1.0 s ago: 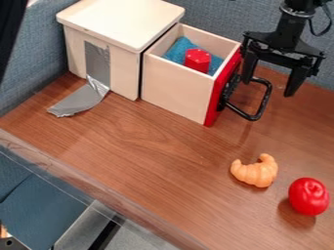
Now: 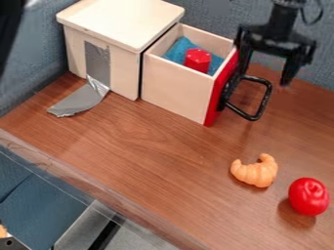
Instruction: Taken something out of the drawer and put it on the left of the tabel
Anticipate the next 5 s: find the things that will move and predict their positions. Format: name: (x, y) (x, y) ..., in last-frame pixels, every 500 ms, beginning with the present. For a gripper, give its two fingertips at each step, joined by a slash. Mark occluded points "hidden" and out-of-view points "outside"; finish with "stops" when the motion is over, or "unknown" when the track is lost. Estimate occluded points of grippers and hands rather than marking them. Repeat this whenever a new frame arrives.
red hexagonal block: (197, 64) (197, 64) (197, 64) (197, 64) (197, 64) (197, 64) (198, 64) (199, 65) (201, 65) (209, 54) (217, 43)
black robot gripper: (241, 75)/(283, 86) (240, 49)/(286, 58) (218, 43)/(261, 50) (196, 46)/(236, 52) (179, 49)/(218, 55) (177, 49)/(216, 55) (182, 53)/(219, 60) (186, 60)/(218, 65) (188, 60)/(218, 66) (196, 48)/(228, 53) (204, 37)/(237, 40)

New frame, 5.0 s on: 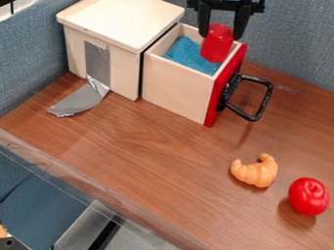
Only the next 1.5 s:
red hexagonal block: (217, 43) (227, 45) (205, 49) (173, 80)
black robot gripper: (204, 37)/(237, 40) (211, 39)/(247, 42) (187, 42)/(226, 44) (156, 73)/(194, 77)

